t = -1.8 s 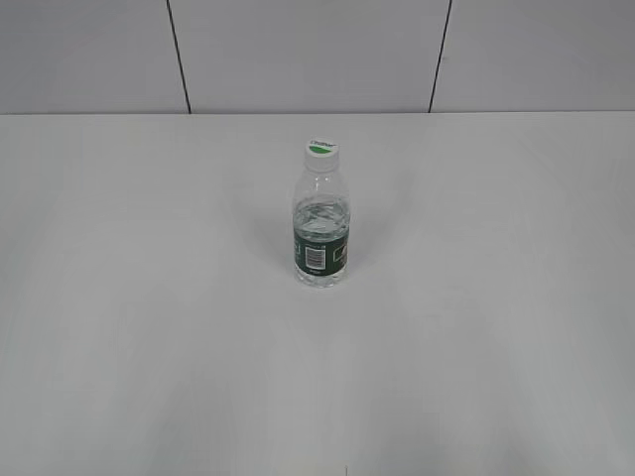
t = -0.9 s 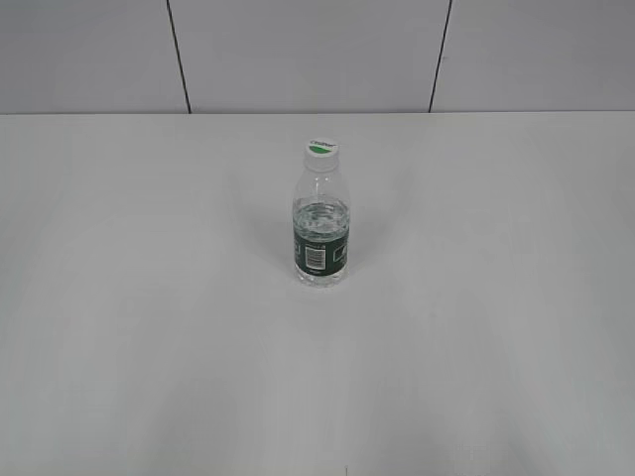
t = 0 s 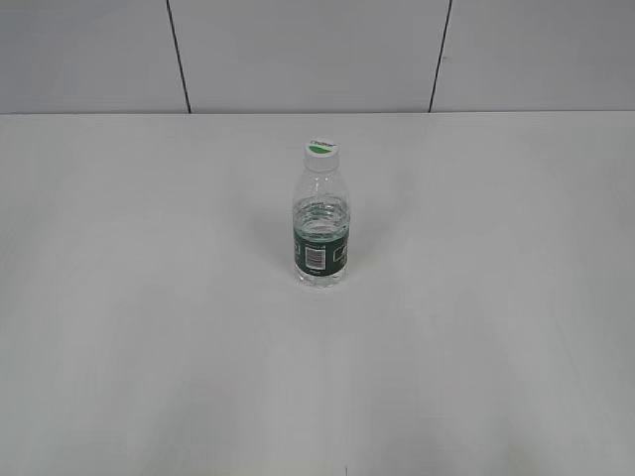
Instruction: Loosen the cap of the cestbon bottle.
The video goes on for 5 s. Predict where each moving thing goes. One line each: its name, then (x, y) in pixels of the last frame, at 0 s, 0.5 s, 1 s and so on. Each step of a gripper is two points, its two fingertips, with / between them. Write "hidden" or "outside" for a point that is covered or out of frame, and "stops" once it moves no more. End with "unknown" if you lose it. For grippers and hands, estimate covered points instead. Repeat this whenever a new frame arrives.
robot's left gripper: outside outside outside outside/(0, 94) (104, 143)/(130, 155) (174, 168)/(188, 192) (263, 197)/(273, 233) (310, 205)/(322, 243) (329, 213)/(344, 247) (332, 216)/(344, 240) (336, 225)/(345, 252)

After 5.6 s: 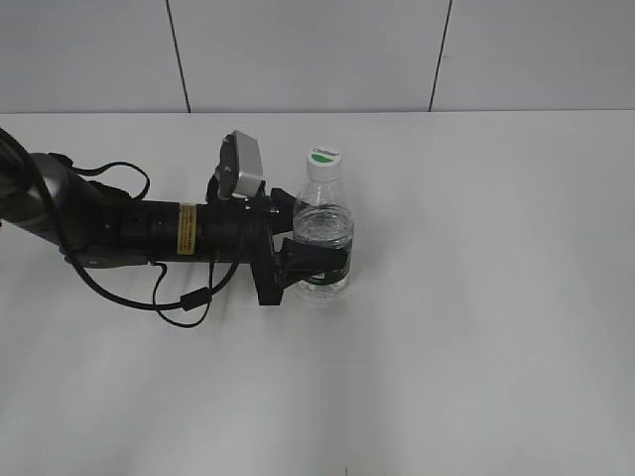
robot's right gripper: outside outside outside (469, 107)/(507, 102) (336, 122)/(373, 115) (314, 151)/(350, 142) (305, 165)/(341, 157) (305, 170)/(340, 161) (309, 170)/(336, 162) (316, 175)/(323, 154) (323, 178)/(311, 154)

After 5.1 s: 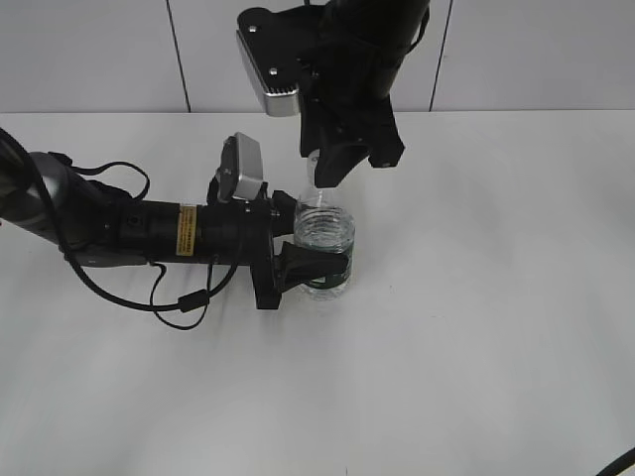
robot's right gripper: (325, 178)/(310, 155) (318, 172)/(303, 140) (288, 143)/(318, 118) (295, 137)/(343, 131) (300, 153)/(346, 147) (302, 171)/(345, 163) (311, 169)/(339, 163) (325, 177)/(326, 154) (332, 177)/(319, 153) (332, 178)/(320, 148) (316, 158)/(318, 115)

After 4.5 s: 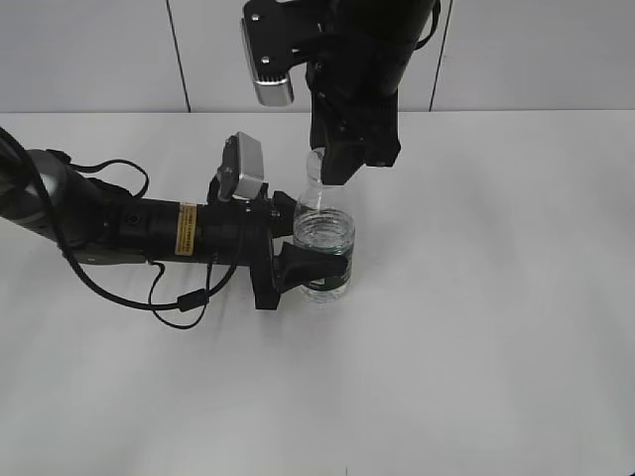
white and green bottle cap: (324, 165) (324, 164) (324, 164) (324, 164) (324, 164) (325, 165) (323, 164) (322, 164) (320, 131) (317, 110) (356, 121)
robot's right gripper: (332, 177)/(320, 149) (317, 160)/(317, 117) (291, 126)/(345, 127) (301, 147)/(352, 144) (301, 173)/(347, 170) (308, 174)/(338, 170) (324, 184)/(322, 160) (330, 183)/(316, 159) (329, 168)/(317, 143) (318, 132)/(315, 107) (342, 107)/(355, 86)

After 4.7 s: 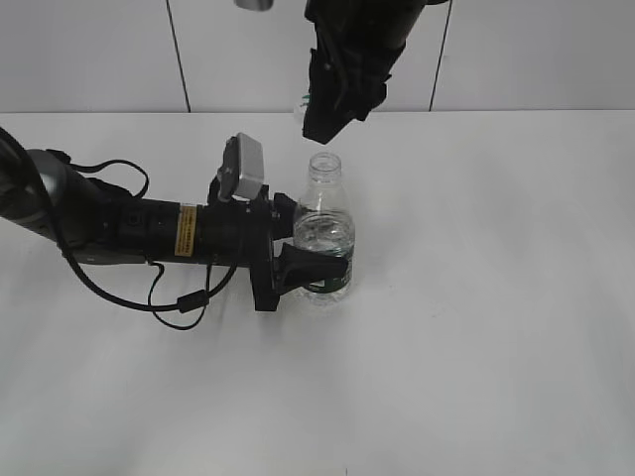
white and green bottle cap: (316, 109) (379, 127) (443, 146) (506, 164) (507, 225) (487, 234) (481, 241) (478, 244) stops
robot's left gripper: (340, 236)/(346, 264) (340, 236)/(346, 264) (339, 234)/(345, 263) (339, 235)/(345, 263) (339, 233)/(346, 261) (337, 225)/(345, 252) (336, 225)/(345, 252) (336, 224)/(345, 251) (336, 223)/(345, 254) (317, 217)/(326, 259) (258, 221)/(258, 263)
robot's right gripper: (316, 131)/(317, 107) (360, 98)/(379, 81) (455, 86)/(480, 78) (490, 177)/(514, 172) (491, 239)/(515, 235) (471, 236)/(493, 232) (466, 247)/(488, 243) (464, 250)/(493, 245) (459, 245)/(502, 237) (462, 228)/(506, 220) (463, 217)/(508, 209)

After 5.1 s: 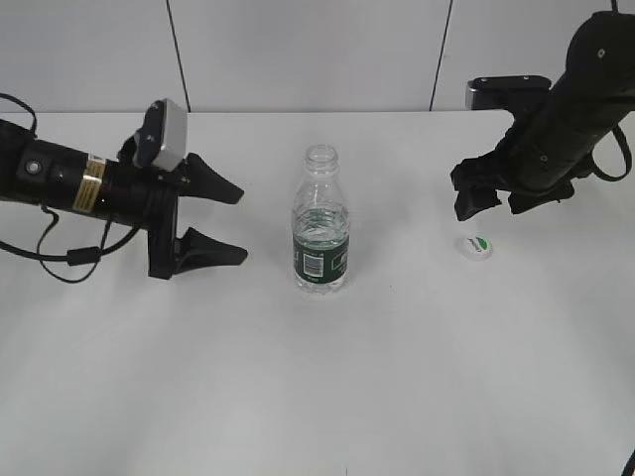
robot's left gripper: (246, 208)/(248, 250) (136, 112)/(161, 150) outside/(21, 93) outside/(2, 156) outside outside outside outside outside outside outside
robot's right gripper: (463, 216)/(508, 208) (471, 183)/(518, 173) (500, 135)/(548, 119) (548, 99)/(603, 80) (583, 105)/outside (602, 56)/outside outside outside outside outside outside

